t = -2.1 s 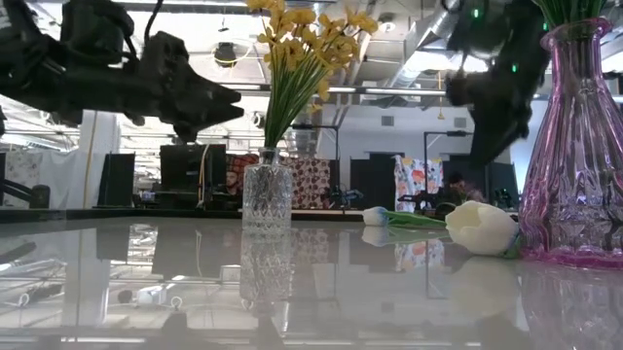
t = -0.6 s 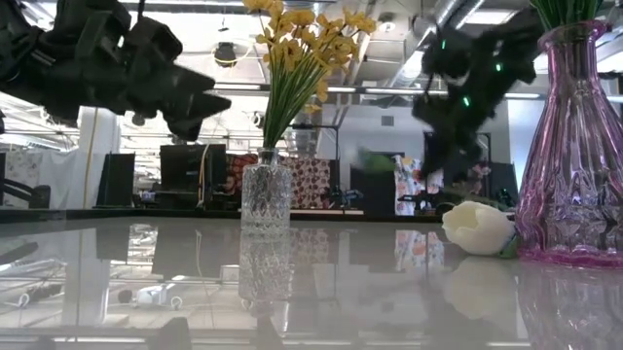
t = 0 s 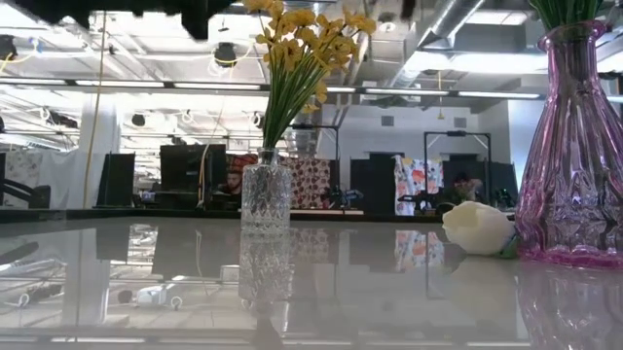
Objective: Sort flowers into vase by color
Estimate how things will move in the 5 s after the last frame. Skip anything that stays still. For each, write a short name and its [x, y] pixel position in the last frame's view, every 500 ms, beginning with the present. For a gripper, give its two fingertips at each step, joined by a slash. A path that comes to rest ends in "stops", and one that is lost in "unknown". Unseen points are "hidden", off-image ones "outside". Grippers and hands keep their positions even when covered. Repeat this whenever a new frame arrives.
white tulip with blue-tinted base: hidden hidden hidden hidden hidden [226, 29] [236, 38] [246, 47] [248, 76] [246, 87] [237, 89]
clear glass vase: [267, 194] [267, 194] [267, 194] [267, 194] [267, 194] [267, 194] [267, 194] [267, 194] [255, 193] stops
robot's left gripper: outside outside outside outside outside [229, 35]/[229, 35] [251, 63]/[251, 63] [255, 88]/[255, 88] [255, 115]/[255, 115] [253, 131]/[253, 130] [251, 134]/[253, 131]
robot's right gripper: outside outside outside outside outside outside outside outside [411, 42]/[409, 50] [500, 110]/[492, 119] [603, 191]/[581, 196]

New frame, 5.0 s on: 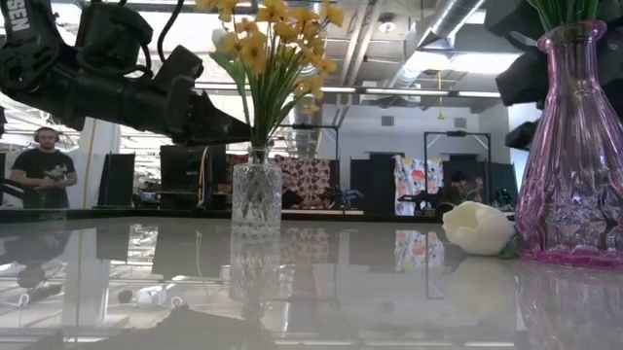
white tulip with blue-tinted base: [237, 89] [228, 80] [228, 80] [228, 80] [228, 80] [228, 80] [228, 80] [227, 80] [223, 79] [224, 79] [230, 81]
cream-white tulip: [489, 230] [489, 230] [489, 230] [443, 159] [397, 87] [350, 25] [317, 37] [303, 51] [292, 67] [293, 74] [299, 74]
pink glass vase: [575, 160] [588, 158] stops
robot's left gripper: [251, 134]/[253, 131] [231, 117]/[228, 112] [213, 117]/[205, 109] [207, 129]/[198, 123] [206, 131]/[198, 123] [207, 131]/[199, 122] [232, 145]/[228, 141] [248, 150]/[246, 146] [255, 153]/[253, 149] [253, 160]/[252, 156] [254, 159]/[252, 156]
robot's right gripper: [603, 191]/[581, 196] outside/[592, 226] [575, 225]/[555, 223] [579, 261]/[561, 257] [428, 121]/[428, 121] [358, 34]/[358, 35] [315, 39]/[315, 39] [302, 43]/[302, 43] [282, 72]/[282, 72] [276, 112]/[276, 112] [278, 99]/[287, 111]

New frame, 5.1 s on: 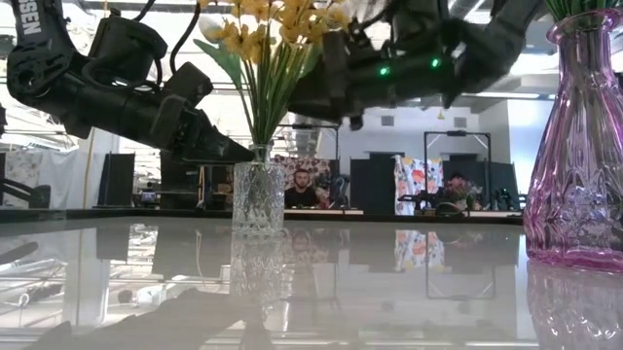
robot's left gripper: [254, 158]/[252, 156] [250, 149]/[247, 147] [193, 140]/[186, 131] [172, 119]/[162, 104] [170, 106]/[160, 91] stops
robot's right gripper: [283, 95]/[293, 108] [339, 91]/[345, 104] [403, 118]/[401, 126] [414, 121]/[412, 133] [436, 121]/[435, 121] [463, 137]/[463, 138] [481, 138]/[481, 139] [486, 131]/[485, 133] stops

